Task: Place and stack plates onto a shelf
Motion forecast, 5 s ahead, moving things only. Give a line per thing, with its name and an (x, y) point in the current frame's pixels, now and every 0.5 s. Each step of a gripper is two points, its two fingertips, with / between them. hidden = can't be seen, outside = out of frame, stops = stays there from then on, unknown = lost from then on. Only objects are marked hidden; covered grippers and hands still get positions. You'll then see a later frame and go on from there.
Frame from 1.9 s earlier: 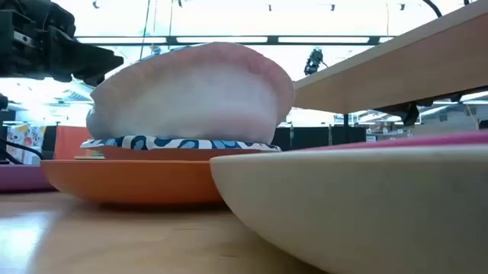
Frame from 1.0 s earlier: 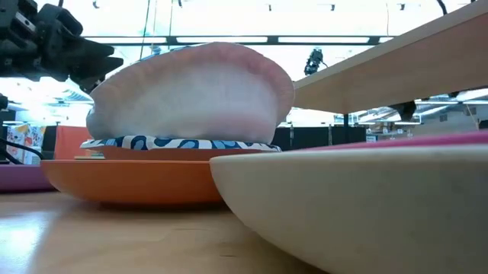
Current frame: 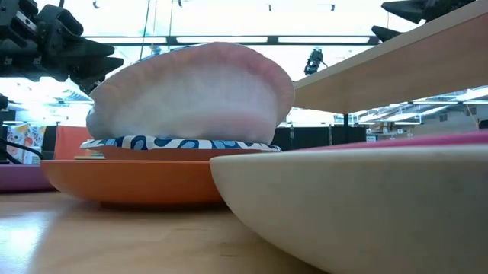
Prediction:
robot's right gripper: (380, 11)/(371, 33) outside/(370, 18) (347, 3)/(345, 24) (323, 20)/(327, 37) (324, 71)/(335, 81) (363, 111)/(380, 117) (392, 134)/(414, 135) (408, 158)/(432, 156) (404, 174)/(429, 174) (410, 185)/(430, 185) (412, 185)/(422, 185)

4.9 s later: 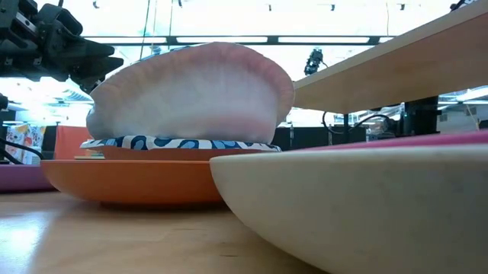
white paper bowl with blue pattern: hidden hidden hidden hidden (364, 139) (361, 99) (357, 59) (355, 43) (354, 43) (353, 44) (350, 53)
robot's right gripper: (412, 185)/(423, 185) (412, 185)/(416, 185) (409, 182)/(409, 182) (399, 165)/(400, 165) (394, 147)/(394, 148) (382, 121)/(382, 121) (365, 67)/(365, 67) (356, 46)/(356, 46) (357, 51)/(357, 51) (362, 71)/(362, 71) (363, 86)/(364, 87)

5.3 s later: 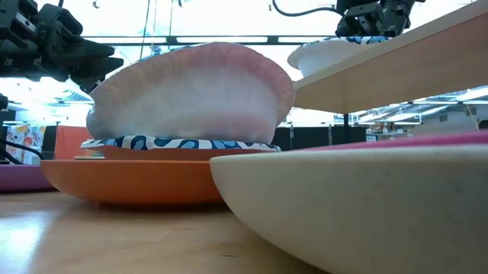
robot's left gripper: (122, 63)/(113, 53) (122, 64)/(113, 54) (122, 64)/(113, 54) (122, 64)/(113, 54) (122, 56)/(114, 46) (113, 13)/outside outside outside (143, 13)/outside (132, 65)/(101, 50) (131, 105)/(102, 97)
robot's right gripper: (361, 90)/(362, 91) (358, 90)/(361, 93) (356, 90)/(361, 97) (347, 91)/(354, 97) (335, 78)/(341, 85) (346, 56)/(352, 64) (350, 55)/(355, 62) stops

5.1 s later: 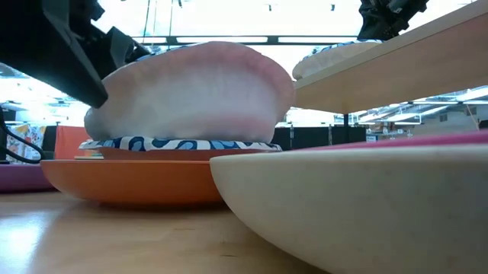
white paper bowl with blue pattern: (191, 100) (191, 99) (190, 97) (191, 87) (211, 59) (254, 23) (289, 1) (310, 1) (330, 14) (345, 34) (346, 40)
robot's left gripper: (132, 109)/(104, 101) (128, 106)/(117, 103) (126, 104)/(120, 103) (125, 100)/(123, 99) (133, 18)/(132, 17) outside outside outside outside (320, 28)/(319, 28) (315, 33)/(314, 35)
robot's right gripper: (351, 56)/(356, 63) (351, 56)/(356, 63) (351, 56)/(356, 63) (351, 56)/(356, 63) (351, 56)/(356, 63) (351, 55)/(356, 62) (351, 55)/(356, 62) (353, 51)/(358, 59) (360, 40)/(364, 48) stops

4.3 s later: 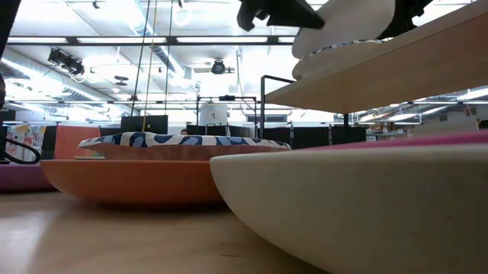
white paper bowl with blue pattern: (345, 32) (346, 38) (347, 43) (348, 49) (349, 57) stops
robot's left gripper: (321, 25)/(321, 25) (319, 29)/(319, 29) (313, 35)/(312, 39) (313, 34)/(313, 38) (315, 30)/(315, 33) (306, 6)/(308, 5) outside outside (143, 8)/outside (133, 24)/(128, 18) (95, 124)/(90, 123)

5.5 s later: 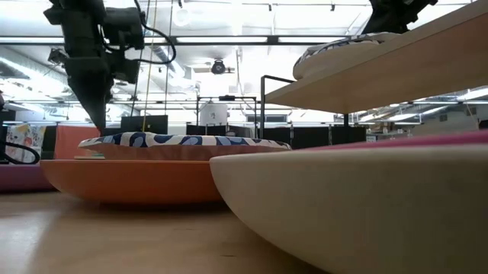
purple plastic plate: (20, 178) (20, 178) (20, 178) (20, 178) (20, 178) (21, 178) (34, 160) (92, 116) (156, 66) (211, 38) (231, 38)
robot's left gripper: (103, 131)/(102, 129) (92, 156)/(90, 154) (81, 169)/(78, 169) (77, 173)/(73, 174) (76, 173)/(75, 173) (75, 173)/(74, 173) (79, 150)/(79, 150) (109, 106)/(108, 106) (154, 65)/(154, 65) (198, 42)/(198, 42) (200, 44)/(201, 43)
robot's right gripper: (358, 46)/(362, 53) (358, 46)/(362, 53) (358, 45)/(362, 53) (358, 45)/(362, 53) (358, 45)/(362, 53) (358, 45)/(362, 53) (358, 45)/(362, 53) (358, 45)/(362, 53) (349, 37)/(352, 45) (311, 28)/(315, 36) (281, 15)/(282, 25)

